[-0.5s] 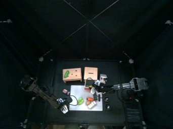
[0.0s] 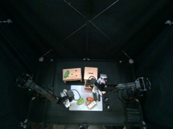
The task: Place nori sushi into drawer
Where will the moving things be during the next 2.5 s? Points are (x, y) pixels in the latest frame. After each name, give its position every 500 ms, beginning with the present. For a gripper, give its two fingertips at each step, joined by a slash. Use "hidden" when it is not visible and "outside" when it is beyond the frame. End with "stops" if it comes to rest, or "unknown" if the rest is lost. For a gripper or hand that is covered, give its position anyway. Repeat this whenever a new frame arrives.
dark nori sushi roll: (72, 98) (82, 84) (87, 83) (88, 84) stops
robot's left gripper: (71, 97)/(73, 102) (80, 84)/(82, 88) (87, 82)/(88, 86) (89, 82)/(90, 86) stops

